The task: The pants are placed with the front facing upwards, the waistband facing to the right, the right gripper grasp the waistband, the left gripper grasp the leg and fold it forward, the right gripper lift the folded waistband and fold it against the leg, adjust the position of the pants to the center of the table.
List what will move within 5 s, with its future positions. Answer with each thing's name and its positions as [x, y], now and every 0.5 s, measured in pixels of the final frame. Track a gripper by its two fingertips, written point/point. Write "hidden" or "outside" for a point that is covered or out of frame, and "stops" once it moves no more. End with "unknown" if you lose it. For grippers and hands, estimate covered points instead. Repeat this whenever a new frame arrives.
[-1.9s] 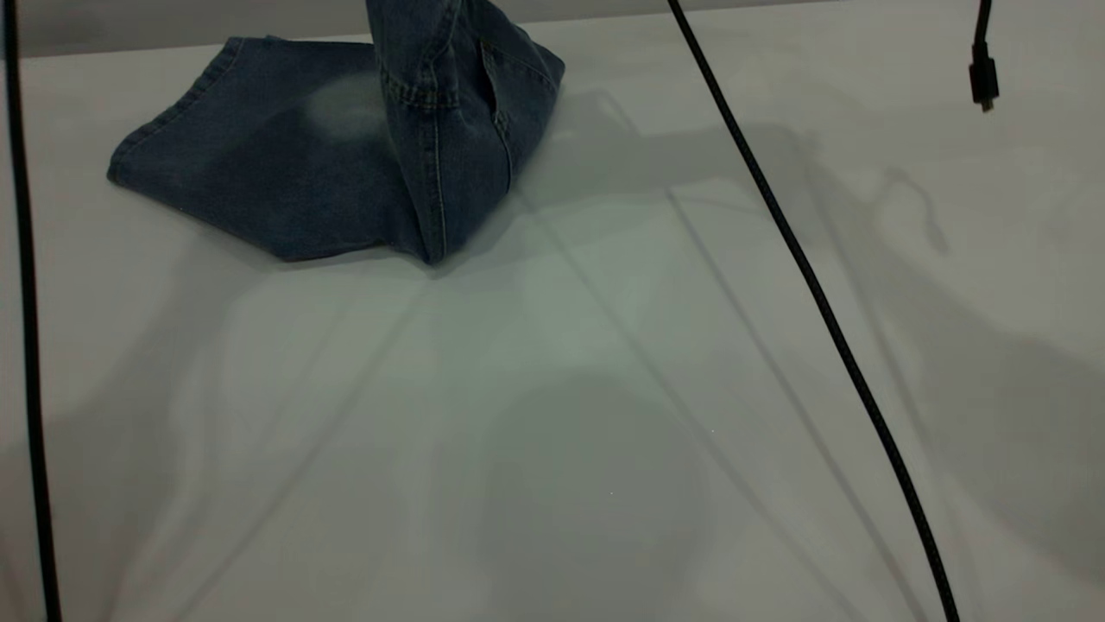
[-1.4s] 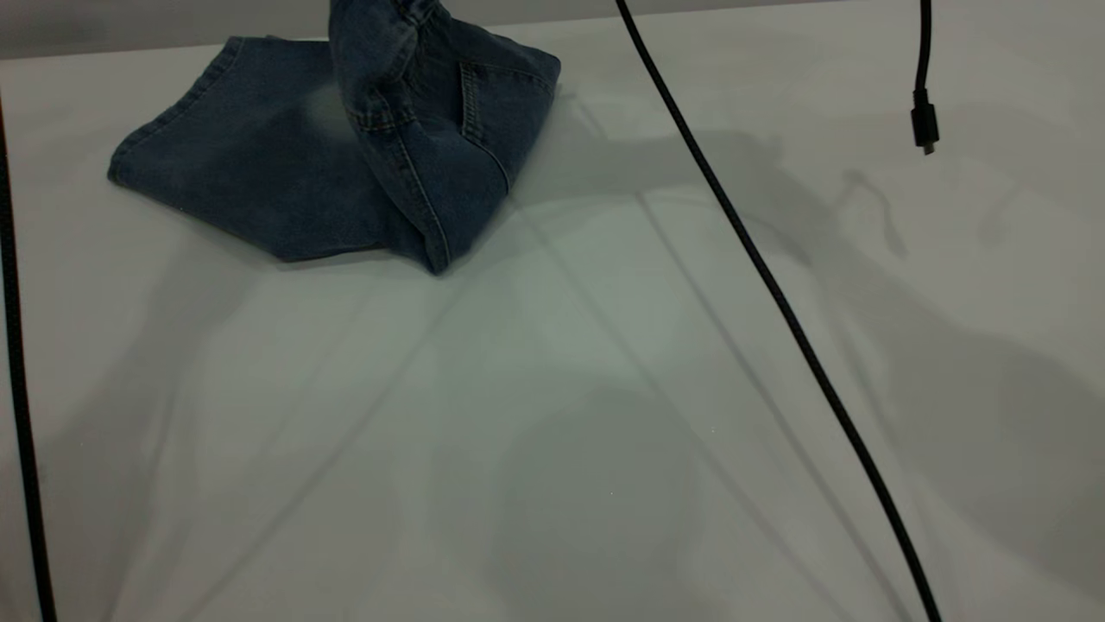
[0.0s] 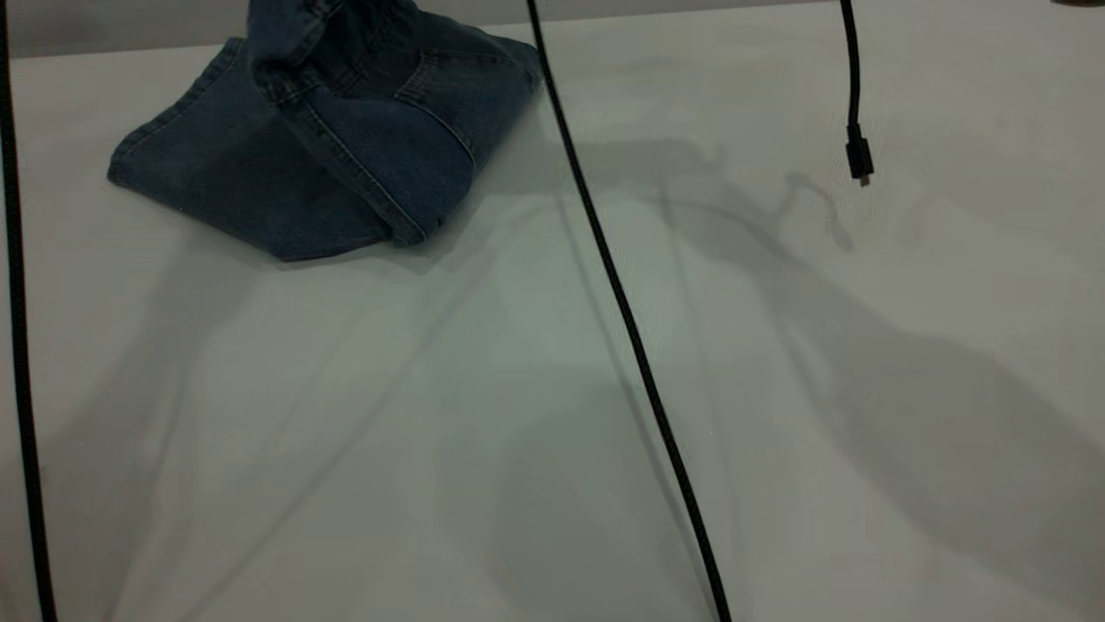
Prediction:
blue denim pants: [323, 130] [311, 135] [299, 141] [290, 145] [289, 145] [288, 145] [289, 147] [290, 149] [294, 153] [366, 161] [482, 181]
robot's left gripper: outside outside outside outside outside outside [251, 68]/[313, 74] [221, 115]/[280, 135] [251, 168]/[306, 188] [346, 184]/[399, 190] [474, 227]/[528, 242]

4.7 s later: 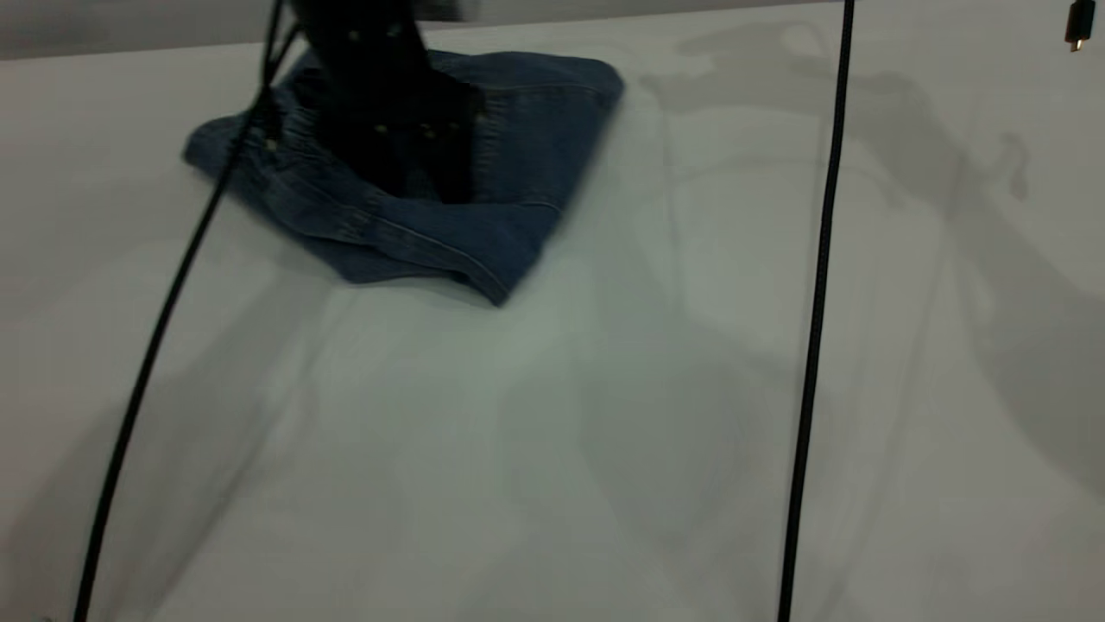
blue denim pants: [416, 166] [529, 192] [541, 202] [541, 204] [539, 204] [537, 204] [548, 206] [576, 212] stops
robot's left gripper: [404, 195]/[457, 204] [514, 245]/[575, 257] [554, 259]/[625, 243] [555, 246]/[627, 227] [538, 102]/[606, 109] [475, 138]/[524, 169] [486, 186]/[543, 209] [530, 219]/[600, 218] [540, 122]/[611, 124] outside outside

